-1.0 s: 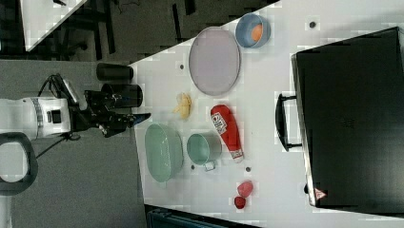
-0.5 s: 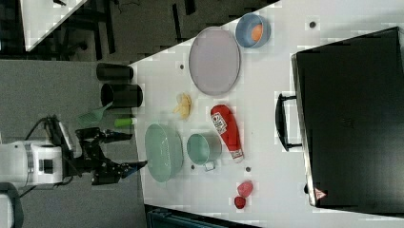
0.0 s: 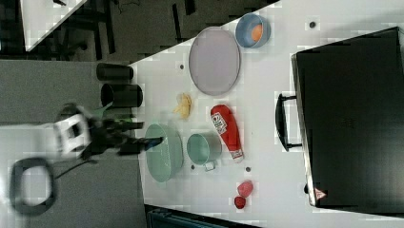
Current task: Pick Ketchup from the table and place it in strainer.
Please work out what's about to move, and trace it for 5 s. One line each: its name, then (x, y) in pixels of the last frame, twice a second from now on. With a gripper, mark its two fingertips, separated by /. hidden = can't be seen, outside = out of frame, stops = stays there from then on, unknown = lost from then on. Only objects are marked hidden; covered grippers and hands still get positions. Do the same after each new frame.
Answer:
red ketchup bottle: (227, 131) (227, 131) (227, 131) (227, 131) (224, 128) (213, 125) (169, 125) (124, 125) (132, 136) (143, 148) (151, 152)
robot gripper: (163, 139)/(143, 125) (201, 130)/(191, 124) (216, 121)/(209, 119) (229, 124)/(220, 120) (234, 125)/(225, 122) (228, 126)/(219, 123) (184, 125)/(177, 123) (141, 124)/(134, 123) (147, 137)/(141, 136) (155, 150)/(150, 149) (148, 147)/(140, 143)

